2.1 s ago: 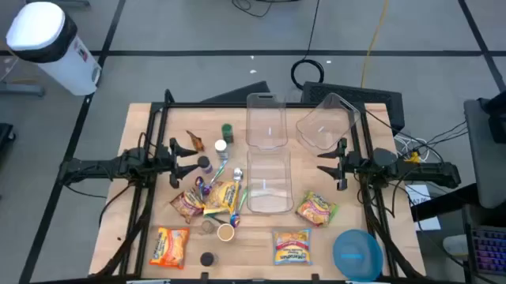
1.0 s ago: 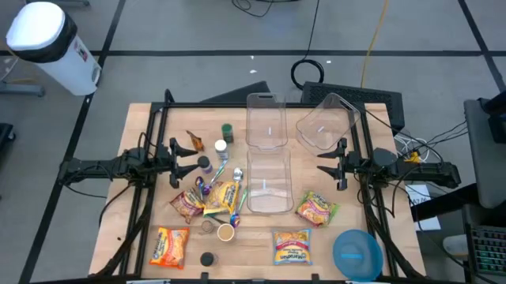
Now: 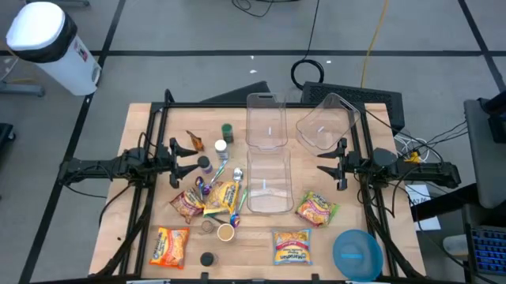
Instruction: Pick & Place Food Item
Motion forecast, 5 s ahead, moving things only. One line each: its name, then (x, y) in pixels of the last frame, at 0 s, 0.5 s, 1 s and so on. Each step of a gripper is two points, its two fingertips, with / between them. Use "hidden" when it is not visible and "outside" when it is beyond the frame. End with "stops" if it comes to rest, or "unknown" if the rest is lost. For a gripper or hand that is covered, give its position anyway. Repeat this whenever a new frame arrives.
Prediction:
green and pink ramen packet: (317, 208) (317, 208) (317, 208) (317, 208) (317, 208) (317, 208) (317, 208) (316, 209) (315, 211) (318, 196) (323, 144)
robot's right gripper: (317, 167)/(317, 157) (317, 167)/(317, 157) (317, 167)/(317, 157) (317, 166)/(317, 157) (352, 182)/(341, 170) (313, 207)/(312, 191) (312, 202)/(315, 189) (313, 202)/(315, 194) (313, 198)/(313, 198) (317, 192)/(317, 192) (337, 134)/(337, 134)

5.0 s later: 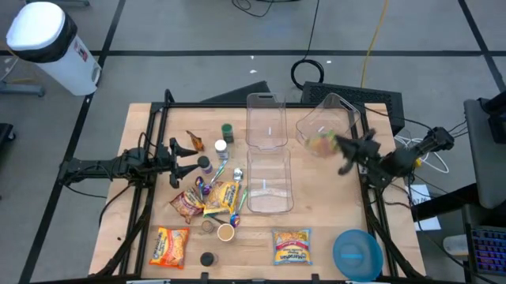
green and pink ramen packet: (323, 144) (321, 133) (320, 121) (319, 109) (330, 115) (338, 115) (338, 115) hidden hidden hidden (340, 114)
robot's right gripper: (337, 134)/(337, 134) (350, 114)/(350, 114) (315, 125)/(315, 125) (319, 100)/(319, 100) (333, 101)/(333, 101) (344, 99)/(344, 99) (342, 103)/(347, 98) (335, 94)/(346, 84) (291, 134)/(295, 120) (299, 231)/(290, 215) (303, 250)/(297, 234)

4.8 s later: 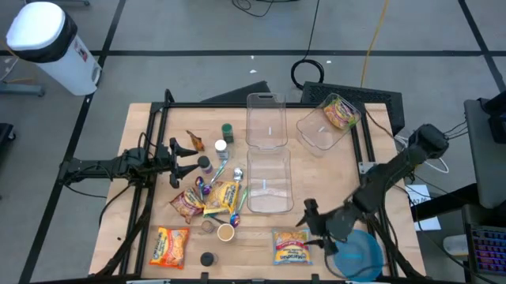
blue and yellow ramen packet: (292, 247) (292, 247) (291, 245) (301, 231) (304, 226) (305, 227) (310, 222) (323, 155) (341, 108) (334, 114) (328, 120)
robot's right gripper: (303, 244)/(297, 228) (298, 261)/(291, 244) (303, 257)/(298, 242) (312, 240)/(310, 227) (310, 238)/(309, 229) (310, 235)/(310, 234) (312, 221)/(312, 221) (329, 142)/(329, 142) (342, 105)/(342, 105) (335, 113)/(335, 113) (325, 119)/(325, 119)

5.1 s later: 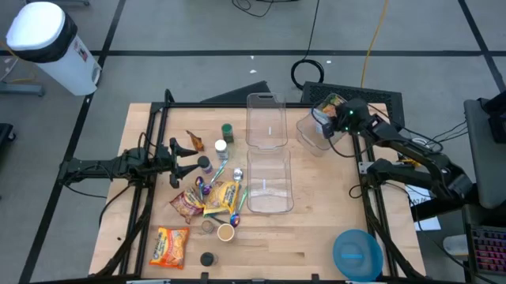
blue and yellow ramen packet: (327, 121) (326, 125) (325, 129) (325, 132) stops
robot's right gripper: (330, 117)/(330, 117) (338, 116)/(338, 116) (347, 113)/(347, 112) (349, 114)/(349, 114) (344, 112)/(354, 108) (327, 115)/(340, 109) (313, 139)/(321, 131) (311, 127)/(317, 120) (297, 158)/(296, 150) (305, 187)/(300, 179) (311, 200)/(305, 192)

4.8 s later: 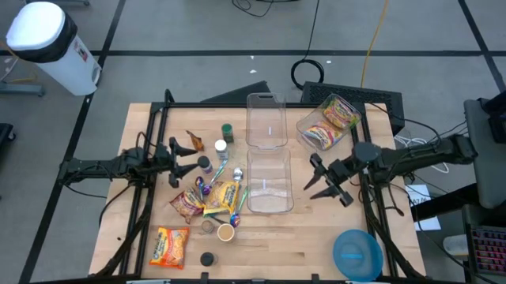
yellow ramen packet: (221, 197) (221, 197) (221, 197) (221, 197) (222, 197) (220, 200) (225, 192) (233, 181) (237, 168) stops
dark red ramen packet: (188, 204) (188, 204) (188, 204) (188, 204) (189, 204) (190, 205) (206, 200) (225, 193) (232, 193) stops
robot's left gripper: (198, 152)/(199, 165) (192, 144)/(190, 157) (211, 174)/(209, 188) (215, 199)/(213, 213) (211, 193)/(210, 206) (209, 204)/(208, 205) (219, 188)/(219, 188) (227, 176)/(227, 176) (229, 163)/(229, 164) stops
robot's right gripper: (310, 197)/(304, 189) (311, 200)/(305, 192) (300, 183)/(298, 174) (304, 179)/(302, 169) (301, 174)/(299, 165) (300, 173)/(299, 164) (300, 173)/(299, 164) (293, 170)/(292, 161) (257, 175)/(259, 159) (239, 181)/(241, 165) (241, 169)/(242, 168)

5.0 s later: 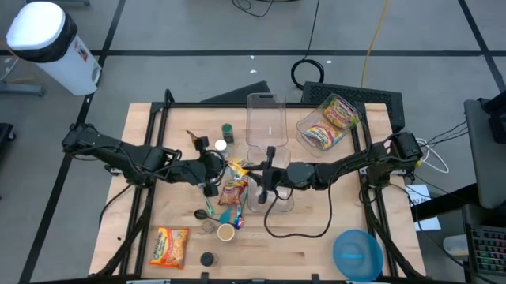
yellow ramen packet: (236, 168) (261, 151) (313, 121) (336, 110) (337, 113) stops
robot's left gripper: (229, 161)/(229, 164) (230, 157)/(232, 168) (233, 159)/(235, 170) (236, 157)/(238, 169) (236, 157)/(238, 168) (236, 157)/(238, 168) (236, 157)/(238, 168) (236, 157)/(238, 168) (235, 168)/(236, 180) (239, 183)/(238, 194) (239, 186)/(238, 196)
robot's right gripper: (241, 169)/(242, 168) (268, 142)/(268, 142) (323, 114)/(323, 114) (343, 112)/(343, 112) (344, 116)/(344, 116) (343, 120)/(345, 120) (337, 118)/(347, 116) (330, 114)/(345, 110) (322, 118)/(336, 111) stops

